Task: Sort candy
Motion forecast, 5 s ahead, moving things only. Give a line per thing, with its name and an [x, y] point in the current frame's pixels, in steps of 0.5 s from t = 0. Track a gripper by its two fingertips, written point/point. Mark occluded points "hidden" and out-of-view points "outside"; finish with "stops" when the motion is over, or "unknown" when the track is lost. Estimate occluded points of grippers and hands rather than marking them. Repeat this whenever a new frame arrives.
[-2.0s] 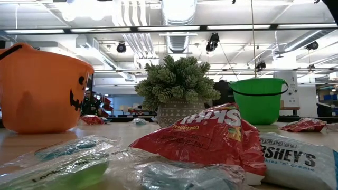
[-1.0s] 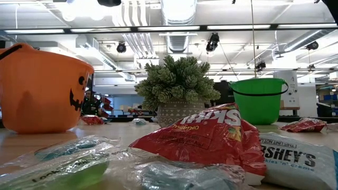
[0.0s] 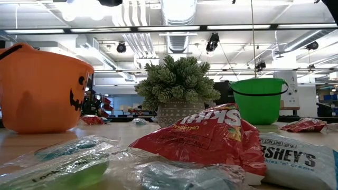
robot's left gripper: outside outside outside outside outside outside [46, 1]/outside outside outside outside outside
robot's right gripper: outside outside outside outside/[172, 4] [176, 3]/[179, 11] [177, 5]/[181, 13] [180, 25]/[183, 31] [194, 18]/[198, 25] outside outside/[177, 1] outside

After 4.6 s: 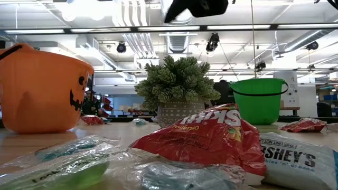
red Skittles packet: [206, 141] [206, 141] [206, 141] [211, 145] [218, 149] [219, 144] [211, 126] [203, 107] hidden hidden hidden
white Hershey's bar: [288, 160] [288, 160] [288, 160] [290, 158] [294, 155] [288, 152] [268, 149] [248, 146] [244, 146] stops
robot's right gripper: outside outside/[189, 2] outside/[217, 29] [195, 15]/[213, 44] [202, 50]/[218, 72] [195, 24]/[196, 25] [188, 8]/[188, 8] [199, 33]/[201, 35] outside outside outside

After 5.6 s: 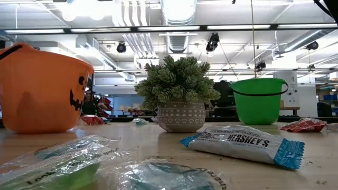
robot's left gripper: outside outside outside outside [33, 2]/[32, 2] [31, 22]/[19, 16] [33, 21]/[20, 13] [32, 16]/[19, 7] [34, 15]/[21, 6] stops
robot's right gripper: outside outside outside outside outside/[159, 2] [186, 4]/[195, 11] [204, 11]/[216, 17] outside/[296, 3] outside outside outside

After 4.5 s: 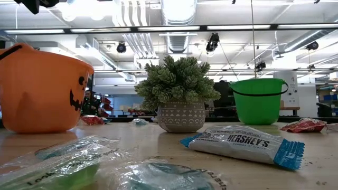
robot's left gripper: [34, 15]/[21, 6] [34, 14]/[21, 6] [36, 13]/[23, 4] [36, 13]/[23, 3] [36, 10]/outside outside outside outside outside outside outside

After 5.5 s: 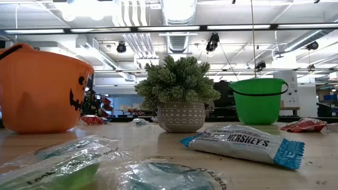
robot's left gripper: outside outside outside outside outside outside outside [40, 22]/[40, 22] [47, 36]/[42, 33] [56, 36]/[52, 33] [68, 23]/[67, 21]
robot's right gripper: outside outside outside outside outside outside outside outside/[200, 1] [202, 14]/[207, 16] [211, 14]/[216, 16] [192, 28]/[195, 32]

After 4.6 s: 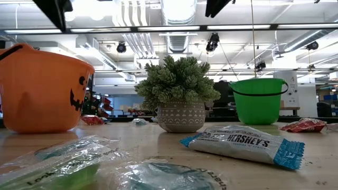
robot's left gripper: [61, 33]/[58, 30] [66, 22]/[65, 20] [64, 19]/[64, 17] stops
robot's right gripper: [209, 17]/[213, 19] [190, 35]/[193, 39] [174, 74]/[178, 77] [172, 91]/[175, 94] [176, 103]/[180, 106] [181, 112]/[184, 115] [183, 113]/[186, 116] [182, 118]/[185, 120] [187, 124]/[189, 125] [191, 121]/[191, 121] [199, 92]/[199, 92]

